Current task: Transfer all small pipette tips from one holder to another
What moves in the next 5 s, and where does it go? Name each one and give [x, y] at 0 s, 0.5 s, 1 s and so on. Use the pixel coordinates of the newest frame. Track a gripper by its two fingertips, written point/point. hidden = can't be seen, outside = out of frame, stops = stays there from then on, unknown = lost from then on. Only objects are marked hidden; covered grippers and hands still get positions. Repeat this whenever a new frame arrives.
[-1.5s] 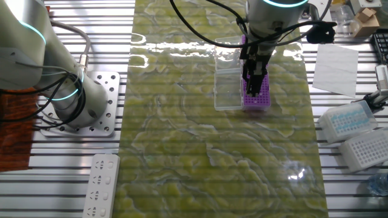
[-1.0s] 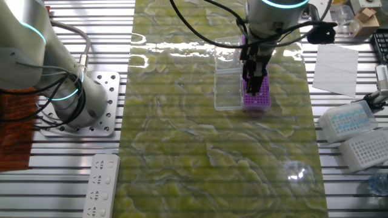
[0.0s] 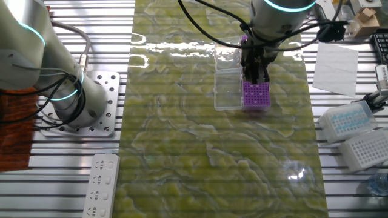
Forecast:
gripper: [246, 77]/[247, 82] [246, 79]/[246, 79] [248, 84]/[248, 84] [253, 92]/[253, 92] [252, 93]/[252, 93] [250, 93]/[250, 93] [248, 93]/[248, 93] [247, 92]/[248, 96] [248, 94]/[248, 94] [246, 93]/[247, 95] [246, 92]/[247, 97]

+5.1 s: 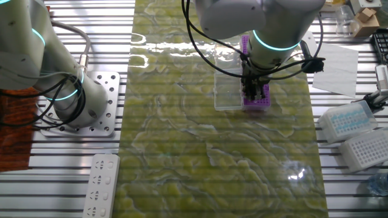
small clear pipette tip: [251, 100] hidden hidden hidden hidden hidden hidden hidden [262, 61] [256, 62] [255, 62]
gripper: [246, 92]/[247, 97] [246, 94]/[246, 95] [252, 88]/[252, 89] [267, 74]/[268, 75] [271, 67]/[271, 68] [272, 68]/[272, 69] [272, 68]/[272, 69] [267, 62]/[267, 63] [261, 58]/[261, 59] [256, 59]/[256, 60] [255, 60]/[256, 60]

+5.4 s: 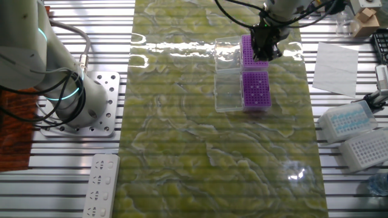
gripper: [255, 60]/[256, 60] [254, 57]/[254, 57] [252, 57]/[252, 58] [251, 58]/[251, 59] [250, 59]/[250, 60] [249, 60]/[249, 61] [249, 61]/[249, 61] [248, 59]/[252, 64] [255, 65]/[261, 72] [259, 75]/[264, 79] [259, 79]/[263, 83]

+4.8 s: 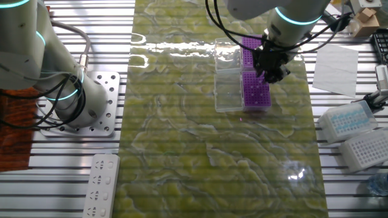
small clear pipette tip: [259, 82] [259, 82] [259, 82] [259, 82] [259, 82] [259, 82] [259, 82] [263, 75] [263, 65] [261, 57] [255, 54]
gripper: [259, 78]/[263, 82] [259, 80]/[263, 84] [258, 80]/[262, 84] [258, 80]/[262, 84] [258, 80]/[262, 84] [258, 80]/[262, 84] [258, 80]/[262, 84] [265, 75]/[266, 75] [266, 70]/[266, 70] [262, 53]/[262, 54] [254, 49]/[255, 50]

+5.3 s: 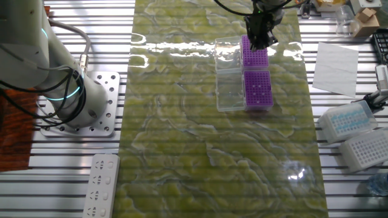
gripper: [253, 51]/[253, 51] [252, 52]/[253, 52] [251, 52]/[252, 53] [251, 53]/[252, 54] [252, 54]/[252, 55] [251, 59]/[259, 67] [253, 75]/[258, 80] [253, 80]/[257, 84] [253, 83]/[257, 87] stops

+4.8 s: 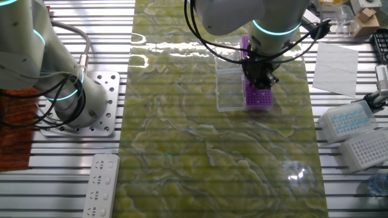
small clear pipette tip: [253, 86] [254, 87] [255, 72] [255, 56] [254, 46] [253, 46] [253, 47] [252, 47] [252, 47] hidden hidden
gripper: [252, 86]/[255, 88] [257, 82]/[258, 83] [259, 71]/[259, 71] [258, 47]/[258, 48] [255, 43]/[255, 43] [254, 44]/[255, 45] [254, 46]/[254, 46] [254, 46]/[254, 46] [253, 46]/[253, 47] [253, 48]/[254, 49] [251, 60]/[259, 68]

